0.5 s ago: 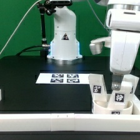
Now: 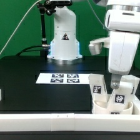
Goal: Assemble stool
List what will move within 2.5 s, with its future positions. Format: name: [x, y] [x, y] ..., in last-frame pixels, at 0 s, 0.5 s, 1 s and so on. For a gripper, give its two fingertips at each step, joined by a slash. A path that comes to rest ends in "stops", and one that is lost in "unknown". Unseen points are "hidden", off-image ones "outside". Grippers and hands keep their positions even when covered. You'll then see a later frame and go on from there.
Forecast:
white tagged stool leg: [119, 98] [118, 99] [117, 99] [116, 99] [114, 100] [114, 100]
gripper: [115, 87]/[115, 83] [111, 86]/[116, 84] [110, 87]/[121, 85] [108, 84]/[122, 84] [111, 85]/[126, 85] [107, 85]/[133, 86]

